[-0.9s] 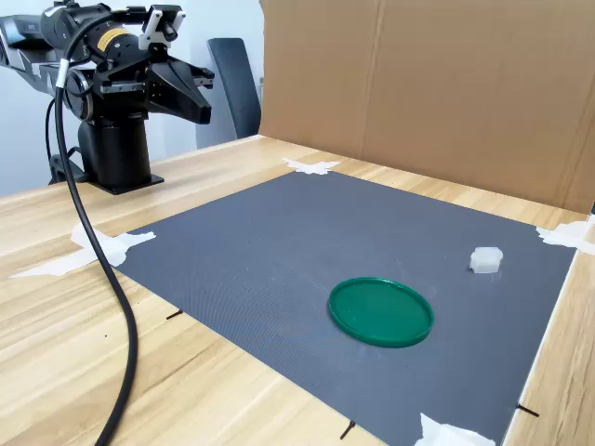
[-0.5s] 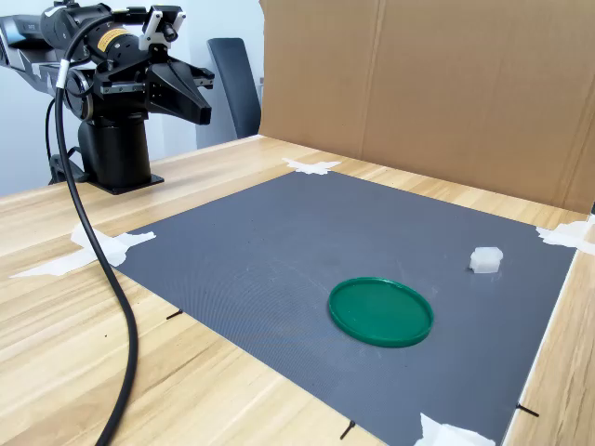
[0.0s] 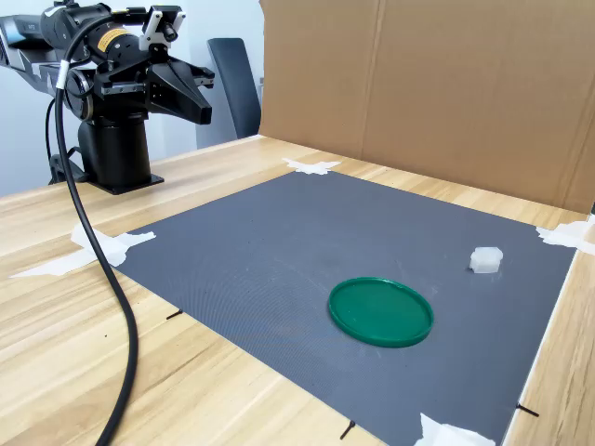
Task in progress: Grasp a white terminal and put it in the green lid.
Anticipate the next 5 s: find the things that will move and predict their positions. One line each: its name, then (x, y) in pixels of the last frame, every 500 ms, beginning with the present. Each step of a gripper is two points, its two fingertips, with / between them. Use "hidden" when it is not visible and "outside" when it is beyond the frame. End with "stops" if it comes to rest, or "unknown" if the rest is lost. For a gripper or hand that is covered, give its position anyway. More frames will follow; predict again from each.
black robot gripper: (208, 119)/(205, 122) (215, 110)/(211, 114) (242, 77)/(240, 79) (316, 65)/(325, 61) (406, 83)/(434, 76) (431, 145)/(464, 159) (446, 204)/(480, 223) (451, 249)/(484, 272) (464, 255)/(496, 278) (466, 252)/(497, 275) (465, 249)/(495, 273)

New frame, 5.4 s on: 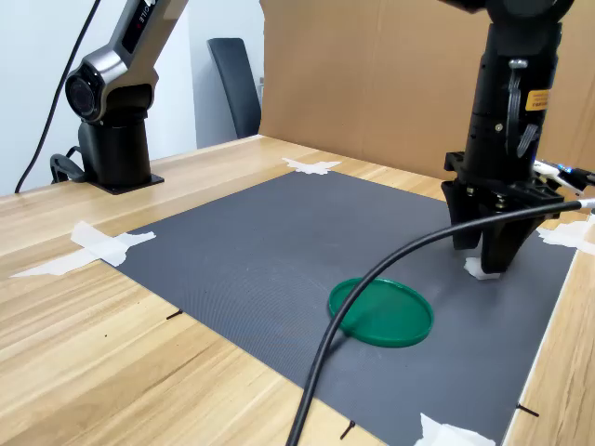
white terminal: (482, 268) (492, 236) (501, 205) (463, 177) (380, 179) (376, 244) (376, 281) (374, 286) (366, 300) stops
black robot gripper: (465, 247)/(494, 271) (479, 224)/(502, 244) (493, 202)/(510, 217) (456, 177)/(469, 188) (377, 180)/(380, 190) (375, 244)/(377, 256) (374, 280)/(377, 294) (372, 284)/(376, 297) (376, 276)/(385, 300) (380, 116)/(388, 118) outside

